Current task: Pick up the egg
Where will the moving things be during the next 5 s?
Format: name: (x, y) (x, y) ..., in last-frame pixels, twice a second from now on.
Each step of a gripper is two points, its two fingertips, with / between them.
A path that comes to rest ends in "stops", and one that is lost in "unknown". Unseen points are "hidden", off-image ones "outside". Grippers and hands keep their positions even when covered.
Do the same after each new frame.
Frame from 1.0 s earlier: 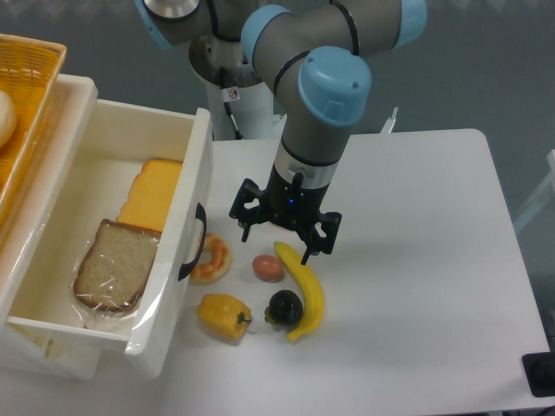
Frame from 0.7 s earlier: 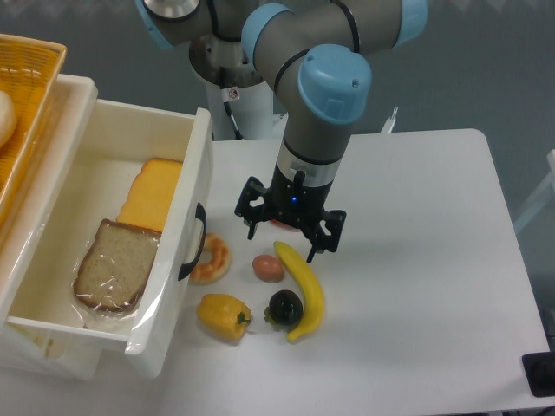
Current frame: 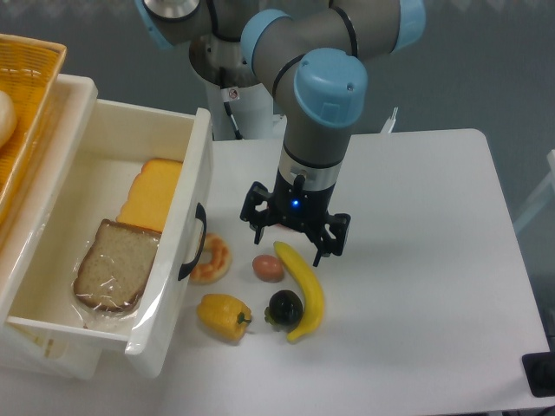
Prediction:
gripper: (313, 261)/(259, 240) (310, 265)/(258, 246) (310, 265)/(264, 241) (306, 261)/(267, 231) (292, 270)/(268, 230) (283, 284)/(275, 239) (274, 270)/(270, 227) (272, 270)/(267, 227) (273, 281)/(269, 238) (274, 281)/(269, 244) (271, 279)/(266, 245)

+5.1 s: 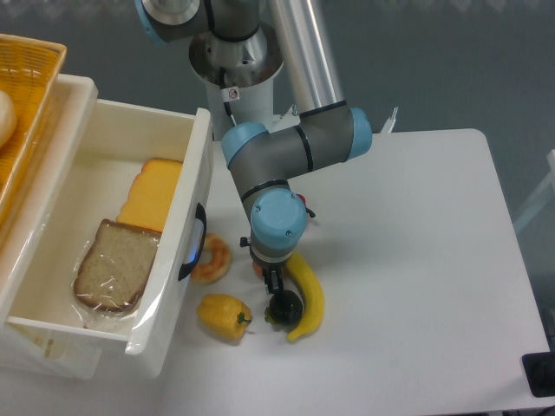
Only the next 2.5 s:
brown egg: (268, 268) (268, 268) (268, 268) (271, 264) (284, 269) (298, 276)
gripper: (271, 279)/(266, 245) (270, 276)/(265, 249) (269, 271)/(266, 255) (273, 271)/(270, 257) (286, 269)/(281, 257) (307, 283)/(298, 273)

